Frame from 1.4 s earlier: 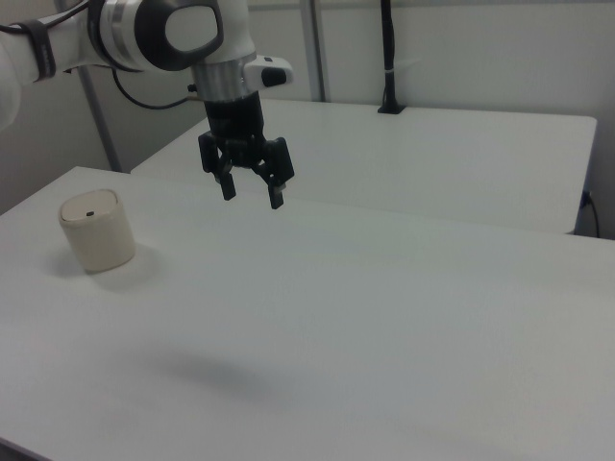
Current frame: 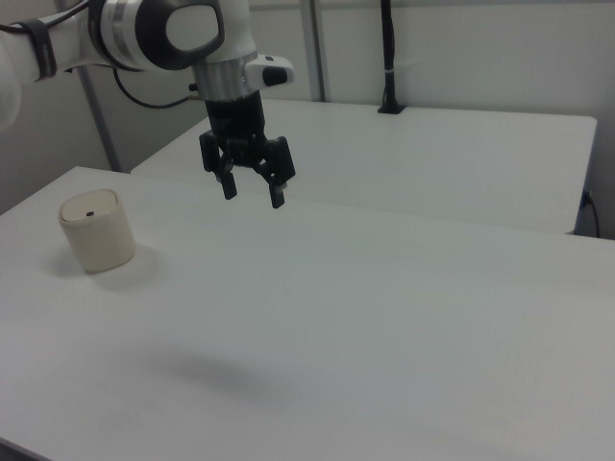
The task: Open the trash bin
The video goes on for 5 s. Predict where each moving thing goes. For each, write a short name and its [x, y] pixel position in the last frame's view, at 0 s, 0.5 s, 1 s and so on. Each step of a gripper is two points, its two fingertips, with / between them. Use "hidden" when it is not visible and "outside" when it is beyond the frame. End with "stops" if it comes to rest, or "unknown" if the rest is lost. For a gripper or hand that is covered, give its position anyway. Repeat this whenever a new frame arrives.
cream trash bin lid: [89, 205] [89, 205] [89, 205] [89, 205] [89, 205] [89, 205] [89, 205] [89, 204] [89, 203] [88, 202] [84, 190]
gripper: [280, 206]/[236, 199] [279, 208]/[235, 200] [277, 207]/[231, 202] [251, 200]/[202, 199] [200, 195]/[160, 200] [141, 195]/[125, 198] [107, 198]/[105, 199] [88, 200]/[86, 200] [84, 213]/[83, 213] [84, 213]/[83, 213] [88, 182]/[85, 183]

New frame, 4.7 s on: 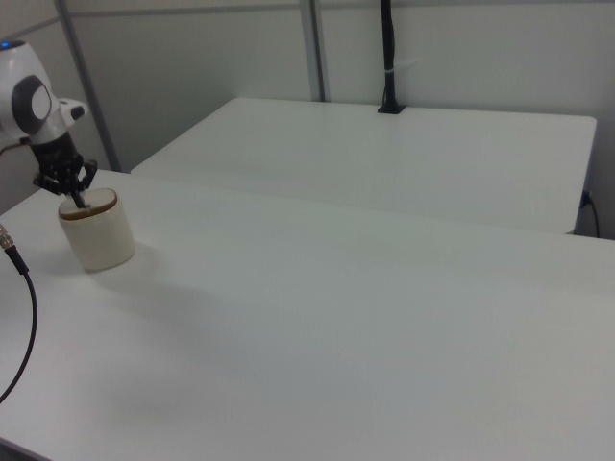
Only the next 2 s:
cream trash bin lid: [88, 202] [82, 185] [79, 176] stops
gripper: [82, 206]/[81, 206] [104, 179]/[92, 181] [175, 174]/[129, 174] [216, 190]/[177, 182] [225, 193]/[187, 184]

